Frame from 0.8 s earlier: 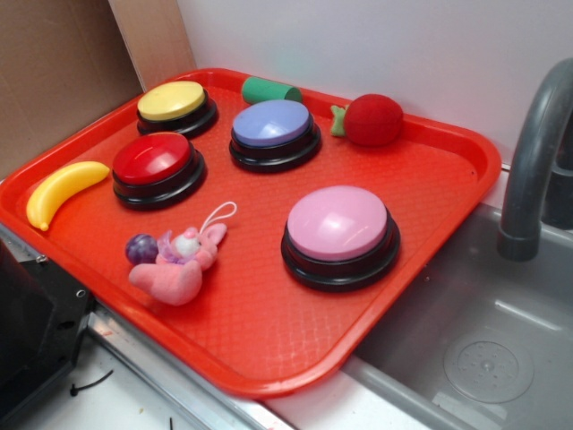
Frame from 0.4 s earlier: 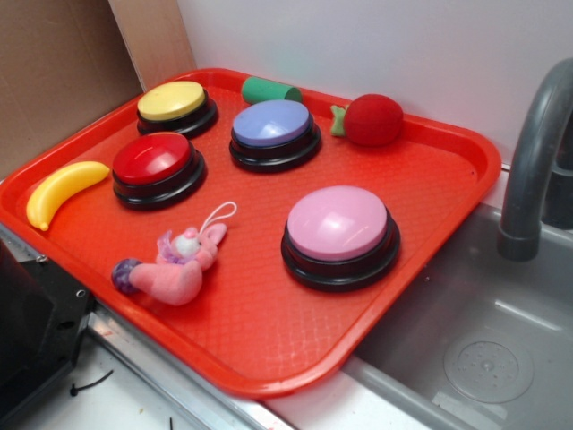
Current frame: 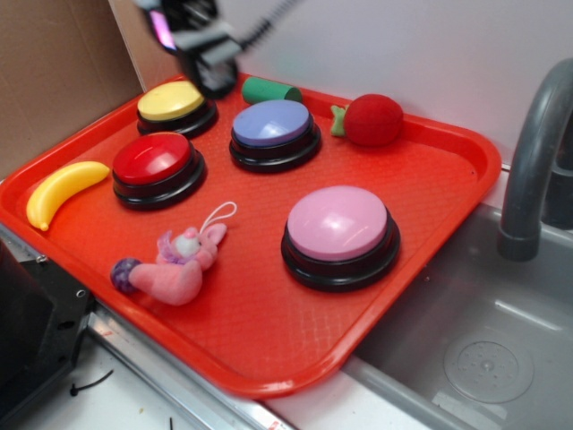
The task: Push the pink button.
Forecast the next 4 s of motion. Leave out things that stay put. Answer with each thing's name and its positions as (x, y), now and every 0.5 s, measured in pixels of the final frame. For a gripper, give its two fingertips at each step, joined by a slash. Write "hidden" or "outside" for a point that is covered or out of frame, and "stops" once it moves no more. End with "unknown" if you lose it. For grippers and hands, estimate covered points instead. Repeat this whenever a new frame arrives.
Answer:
robot's right gripper: (201, 61)/(231, 94) (334, 142)/(331, 195) (349, 189)/(343, 246) (358, 201)/(352, 258) (338, 166)/(335, 220) (314, 116)/(312, 169) (279, 88)/(281, 139) (246, 69)/(255, 116) (222, 56)/(239, 99)

